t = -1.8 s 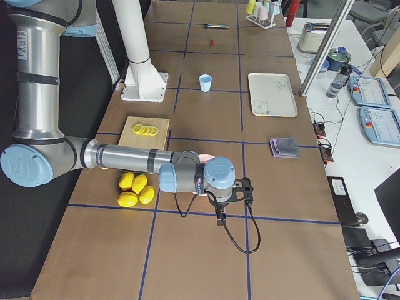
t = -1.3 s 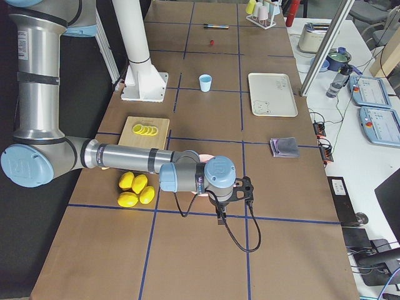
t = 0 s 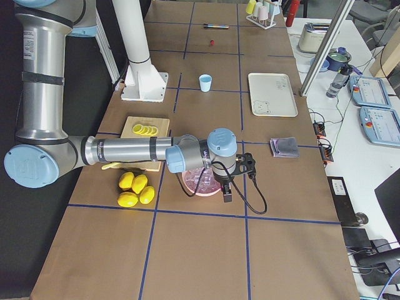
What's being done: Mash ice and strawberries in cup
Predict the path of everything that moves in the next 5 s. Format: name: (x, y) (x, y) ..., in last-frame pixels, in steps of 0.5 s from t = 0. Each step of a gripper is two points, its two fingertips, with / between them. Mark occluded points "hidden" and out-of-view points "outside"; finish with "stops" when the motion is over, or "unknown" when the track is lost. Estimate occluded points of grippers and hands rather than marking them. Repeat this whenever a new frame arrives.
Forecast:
robot's right gripper: (223, 177)/(227, 198) (219, 165)/(221, 184) (214, 164)/(215, 180) (210, 167)/(211, 180) (211, 171)/(212, 182) (210, 173)/(211, 183) (209, 173)/(209, 183) stops

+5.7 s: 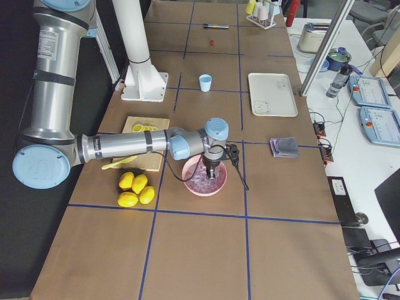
clear ice cube: (211, 178) (221, 161) (231, 122) (227, 93) (209, 80) (204, 77) (204, 77) hidden hidden hidden hidden
robot's right gripper: (208, 172)/(209, 177) (222, 154)/(223, 159) (237, 118)/(238, 122) (224, 88)/(225, 91) (205, 75)/(205, 78) (203, 72)/(203, 75) (204, 74)/(204, 77) (204, 71)/(204, 77) (206, 65)/(206, 76) (218, 70)/(219, 81) (219, 85)/(221, 97)

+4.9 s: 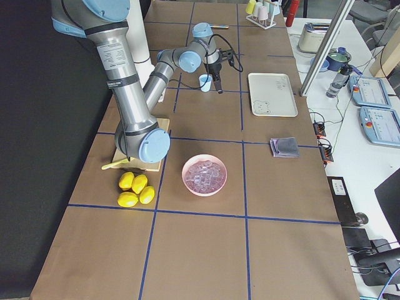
robot's right gripper: (219, 82)/(221, 94) (217, 102)/(218, 116) (209, 124)/(210, 139) (207, 146)/(209, 162) (205, 156)/(208, 172) (205, 158)/(209, 170) (206, 161)/(210, 173) (205, 162)/(207, 174) (203, 162)/(206, 174) stops

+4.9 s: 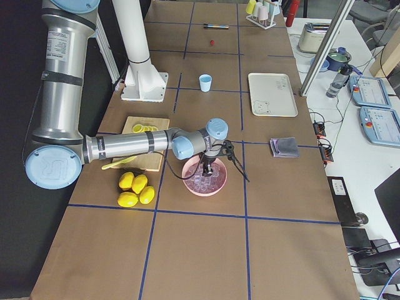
clear ice cube: (208, 175) (208, 175) (208, 175) (208, 173) (211, 160) (214, 148) (217, 130) (219, 105) (216, 91) (209, 83) (205, 76)
robot's right gripper: (201, 163)/(204, 175) (201, 164)/(204, 175) (202, 165)/(204, 175) (202, 166)/(204, 174) (203, 165)/(204, 170) (205, 147)/(207, 152) (215, 128)/(217, 132) (219, 99)/(220, 103) (207, 82)/(208, 85) (203, 75)/(204, 78) (206, 73)/(206, 76)

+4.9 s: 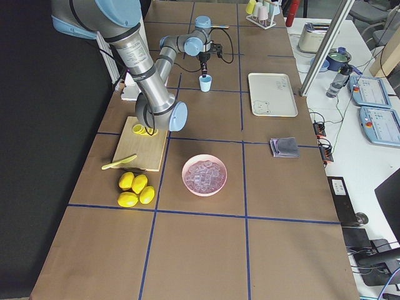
robot's right gripper: (205, 73)/(206, 76) (206, 74)/(206, 77) (204, 69)/(206, 79) (209, 68)/(209, 78) (210, 81)/(211, 93) (211, 102)/(211, 115) (206, 129)/(206, 144) (202, 149)/(202, 165) (200, 160)/(201, 176) (198, 166)/(200, 182) (197, 171)/(199, 184)

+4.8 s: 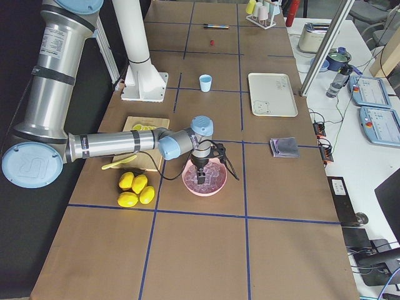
clear ice cube: (200, 183) (200, 183) (200, 183) (202, 177) (205, 163) (209, 137) (213, 100) (213, 82) (209, 79) (206, 77) hidden
robot's right gripper: (197, 169)/(200, 183) (197, 171)/(199, 184) (197, 173)/(198, 184) (197, 176)/(198, 182) (200, 165)/(201, 170) (217, 131)/(218, 136) (216, 89)/(217, 93) (209, 76)/(209, 79) (206, 74)/(206, 77) (205, 74)/(206, 78) (205, 69)/(205, 78)

